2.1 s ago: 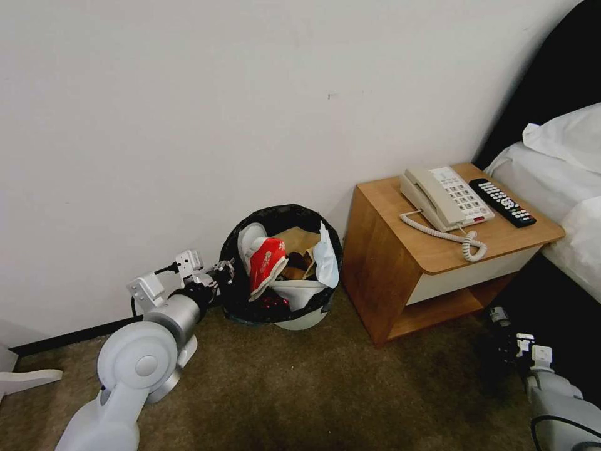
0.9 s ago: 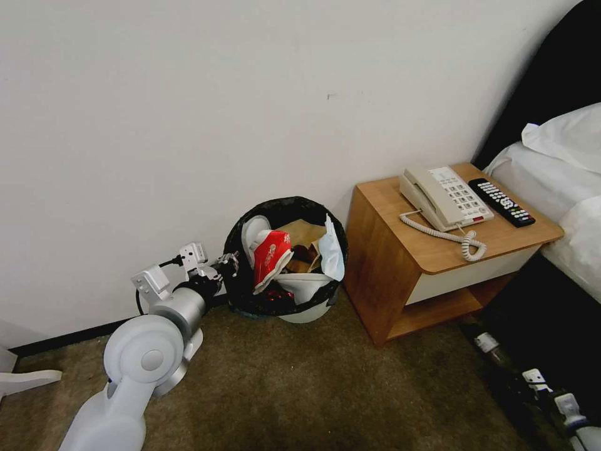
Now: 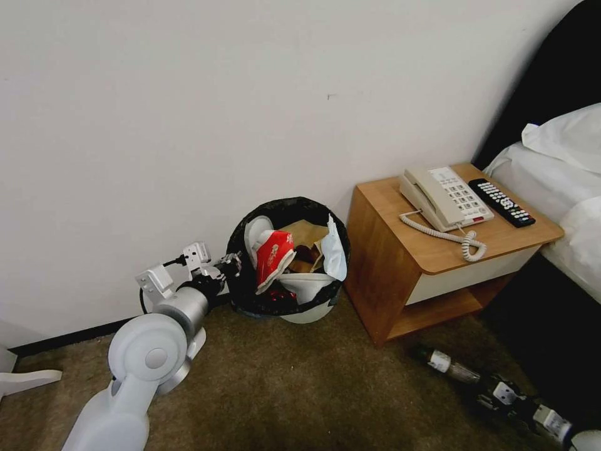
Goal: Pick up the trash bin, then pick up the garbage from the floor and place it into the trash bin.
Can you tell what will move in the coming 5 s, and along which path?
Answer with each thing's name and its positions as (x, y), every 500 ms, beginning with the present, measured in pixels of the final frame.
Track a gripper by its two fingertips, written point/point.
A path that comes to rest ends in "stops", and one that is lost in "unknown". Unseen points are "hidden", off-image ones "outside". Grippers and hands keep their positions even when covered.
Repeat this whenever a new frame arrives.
trash bin with black liner: (288, 258) (286, 260) (285, 262) (284, 263) (283, 264) (282, 264) (285, 267) (295, 274) (304, 279) (312, 282) (317, 285)
plastic bottle with green cap: (448, 365) (424, 361) (405, 350) (389, 335) (375, 322) (368, 304) (364, 267) (353, 241) (338, 246) (323, 246) (308, 241)
light blue face mask: (333, 250) (331, 251) (330, 253) (328, 254) (327, 254) (325, 253) (329, 258) (340, 270) (353, 279) (363, 283) (372, 287)
robot's left gripper: (241, 250)/(242, 249) (238, 251)/(239, 251) (238, 253)/(239, 253) (237, 254)/(239, 254) (236, 254)/(238, 254) (235, 255)/(236, 254) (238, 257)/(240, 257) (252, 261)/(253, 261) (261, 262)/(263, 262) (271, 263)/(273, 263) (275, 267)/(277, 266)
robot's right gripper: (473, 369)/(464, 382) (447, 363)/(440, 379) (416, 335)/(409, 352) (399, 323)/(392, 342) (396, 314)/(388, 334) (392, 293)/(383, 316) (389, 252)/(379, 278) (386, 217)/(376, 245) (365, 242)/(358, 268) (357, 251)/(351, 276) (333, 239)/(327, 263)

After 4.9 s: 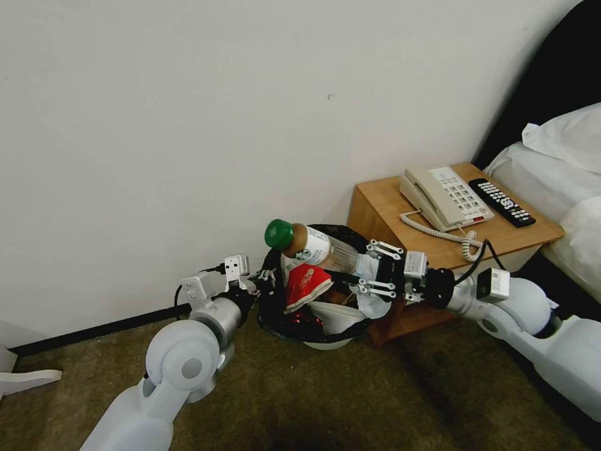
plastic bottle with green cap: (312, 246) (300, 233) (300, 236) (315, 251) (317, 259) (312, 264) (309, 265) (309, 266) (310, 268) (307, 266) (298, 258)
light blue face mask: (371, 287) (373, 286) (373, 284) (373, 287) (376, 291) (380, 294) (381, 295) (380, 296) (380, 297) (377, 293) (371, 284)
robot's left gripper: (275, 266)/(277, 266) (276, 265)/(277, 265) (275, 264)/(276, 264) (274, 263)/(276, 262) (275, 263)/(276, 263) (276, 268)/(277, 267) (274, 268)/(276, 267) (275, 269)/(276, 268) (275, 271)/(276, 270) (272, 270)/(273, 270) (264, 262)/(265, 262)
robot's right gripper: (337, 243)/(330, 268) (321, 231)/(314, 254) (326, 237)/(320, 260) (340, 253)/(334, 274) (353, 250)/(343, 282) (362, 243)/(347, 288) (361, 237)/(346, 283) (364, 220)/(346, 271) (369, 201)/(349, 255) (397, 157)/(367, 216) (438, 123)/(398, 174)

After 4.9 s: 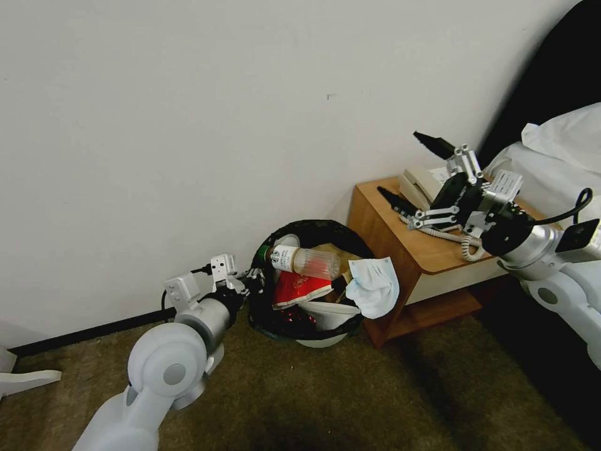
trash bin with black liner: (315, 282) (304, 271) (294, 260) (288, 254) (289, 252) (292, 249) (289, 248) (284, 250) (279, 246) (283, 251) (285, 252)
plastic bottle with green cap: (300, 260) (289, 250) (278, 239) (270, 234) (272, 232) (274, 229) (270, 229) (265, 229) (260, 226) (264, 229) (266, 231)
light blue face mask: (373, 287) (363, 272) (354, 257) (348, 249) (350, 247) (355, 246) (352, 245) (345, 244) (340, 241) (343, 243) (345, 245)
robot's left gripper: (264, 264)/(266, 264) (255, 257)/(257, 257) (241, 246)/(243, 246) (237, 244)/(238, 243) (238, 242)/(240, 241) (240, 238)/(241, 238) (235, 240)/(237, 239) (232, 240)/(233, 239) (227, 238)/(229, 237) (232, 240)/(233, 240) (234, 242)/(236, 242)
robot's right gripper: (425, 133)/(388, 186) (482, 98)/(431, 143) (522, 115)/(464, 145) (551, 166)/(490, 182) (588, 185)/(520, 196) outside/(545, 206) outside/(539, 222) outside/(536, 234) outside/(531, 240) outside/(537, 242) outside/(537, 240)

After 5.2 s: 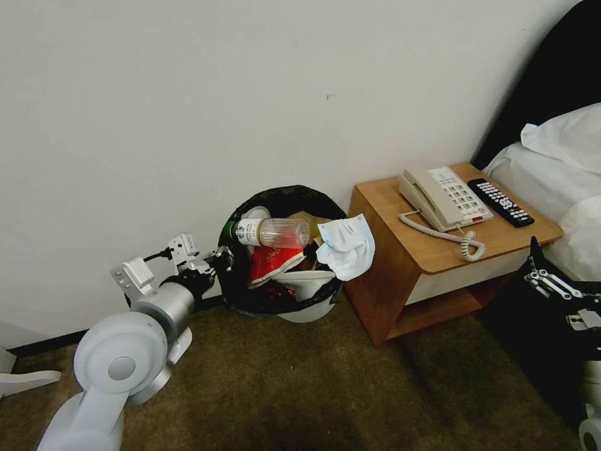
trash bin with black liner: (285, 253) (286, 255) (287, 256) (287, 258) (285, 262) (283, 265) stops
plastic bottle with green cap: (267, 232) (269, 234) (270, 236) (271, 237) (269, 241) (268, 245) stops
light blue face mask: (347, 246) (348, 249) (349, 251) (350, 252) (348, 256) (346, 260) stops
robot's left gripper: (235, 242)/(236, 242) (234, 244)/(236, 243) (237, 246)/(238, 245) (237, 245)/(239, 245) (237, 252)/(238, 252) (235, 256)/(236, 255) stops

